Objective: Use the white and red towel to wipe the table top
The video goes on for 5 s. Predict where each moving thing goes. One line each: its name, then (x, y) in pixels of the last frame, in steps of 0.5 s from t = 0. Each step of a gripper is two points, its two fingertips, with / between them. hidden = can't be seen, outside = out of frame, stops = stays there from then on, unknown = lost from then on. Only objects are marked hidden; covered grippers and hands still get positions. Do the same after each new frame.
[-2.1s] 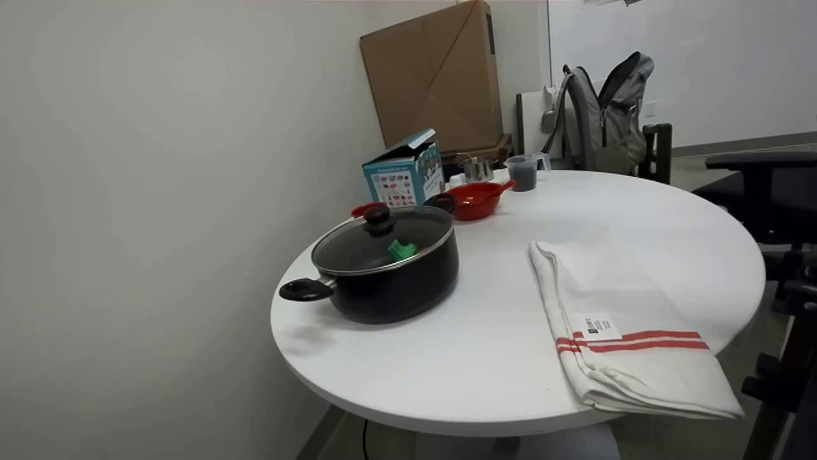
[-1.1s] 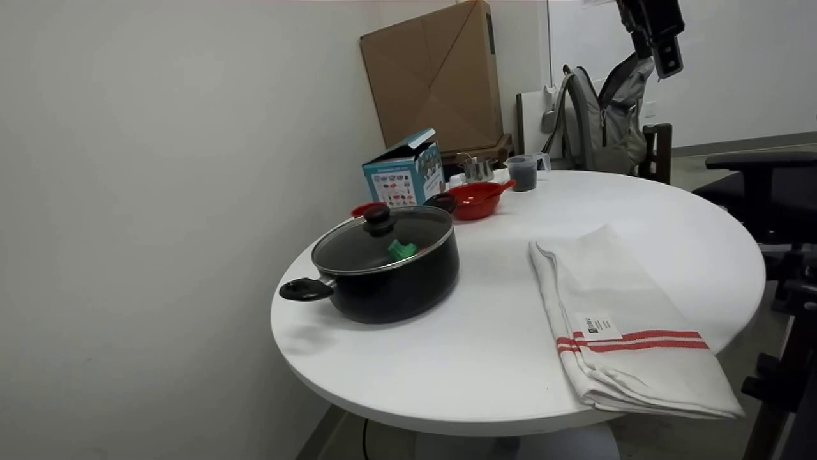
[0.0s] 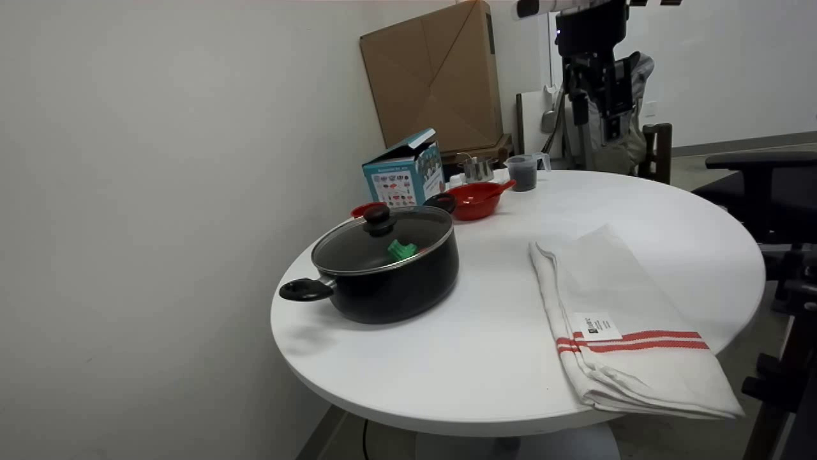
white towel with red stripes: (625, 328) (625, 328) (625, 328) (625, 328) (625, 328) (625, 328) (627, 329) (632, 326) (630, 306) (620, 273) (611, 239)
gripper: (580, 124)/(608, 141) (564, 161)/(586, 180) (582, 201)/(604, 223) (614, 229)/(644, 258) (616, 242)/(648, 278) (595, 251)/(618, 287) (599, 283)/(621, 320) (610, 304)/(619, 319) (609, 297)/(610, 298) (593, 221)/(593, 221) (596, 215)/(596, 215)

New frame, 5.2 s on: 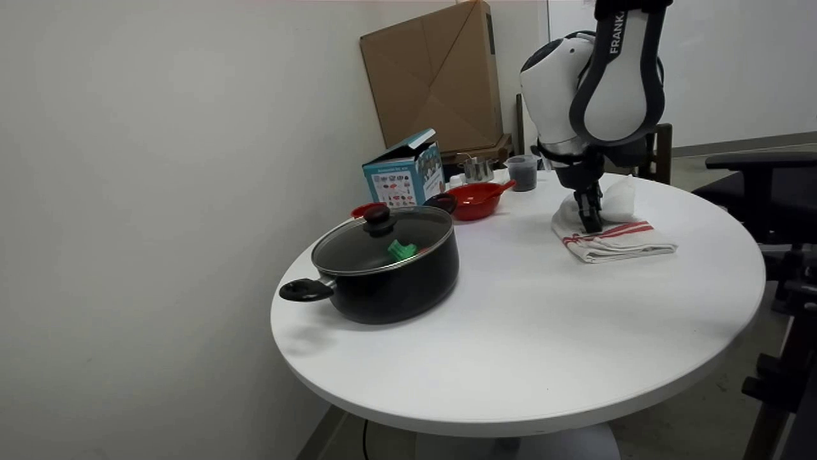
white towel with red stripes: (608, 226) (629, 274) (651, 322) (649, 270) (652, 225) (663, 203) (675, 210) (697, 245) (712, 257) (717, 241) (723, 225)
gripper: (599, 227)/(599, 227) (600, 278)/(600, 278) (634, 323)/(634, 323) (625, 272)/(625, 272) (638, 217)/(638, 217) (659, 182)/(659, 182) (665, 193)/(665, 193) (685, 256)/(685, 256) (692, 303)/(692, 303) (670, 273)/(670, 273) (711, 228)/(711, 228)

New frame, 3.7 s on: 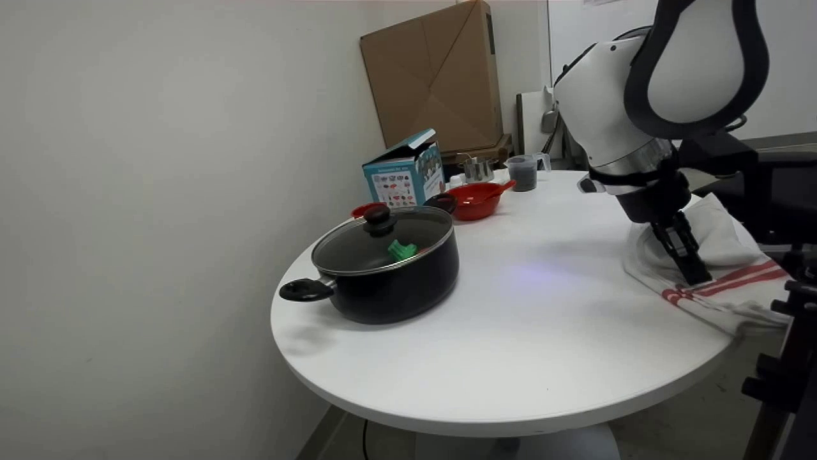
white towel with red stripes: (709, 266) (714, 250) (720, 234) (724, 218) (703, 210) (673, 214) (635, 247) (623, 275) (613, 275) (611, 217) (617, 209)
gripper: (701, 280)/(701, 280) (673, 302)/(673, 302) (691, 252)/(691, 252) (711, 201)/(711, 201) (686, 176)/(686, 176) (651, 215)/(651, 215) (624, 266)/(624, 266) (626, 309)/(626, 309) (592, 280)/(592, 280) (602, 203)/(602, 203) (610, 169)/(607, 184)

